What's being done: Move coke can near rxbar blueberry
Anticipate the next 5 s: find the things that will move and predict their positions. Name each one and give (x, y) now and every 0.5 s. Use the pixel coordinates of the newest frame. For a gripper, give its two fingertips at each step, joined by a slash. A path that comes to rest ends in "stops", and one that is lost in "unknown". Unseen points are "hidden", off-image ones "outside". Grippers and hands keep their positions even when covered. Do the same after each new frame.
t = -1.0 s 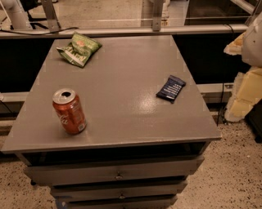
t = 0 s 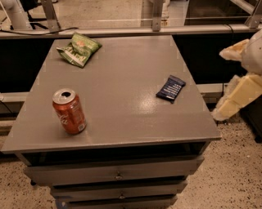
red coke can: (70, 111) (70, 111) (70, 111) (70, 111) (70, 111) (70, 111) (70, 111) (70, 111) (70, 109) (81, 106) (105, 105)
robot gripper: (220, 54)/(215, 116) (199, 58)/(188, 119) (184, 60)/(172, 121) (170, 64)/(157, 126) (145, 81)/(128, 145) (114, 96)/(93, 160) (96, 97)/(72, 158) (85, 98)/(63, 147) (79, 100)/(66, 123) (90, 96)/(78, 120) (115, 96)/(104, 120)

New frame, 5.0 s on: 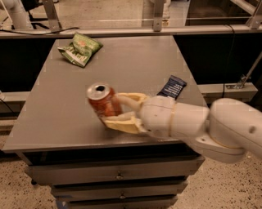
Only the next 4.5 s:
red coke can: (105, 105) (145, 102) (164, 94) (176, 85) (192, 75) (195, 76) (195, 79) (191, 81) (191, 82) (194, 79)
robot gripper: (115, 96)/(104, 120) (157, 94)/(142, 118) (177, 88)/(160, 110) (187, 79)/(171, 99) (201, 71)/(186, 87) (204, 73)/(189, 87) (204, 76)/(188, 89) (200, 79)/(185, 91) (199, 80)/(184, 91) (202, 80)/(187, 89)

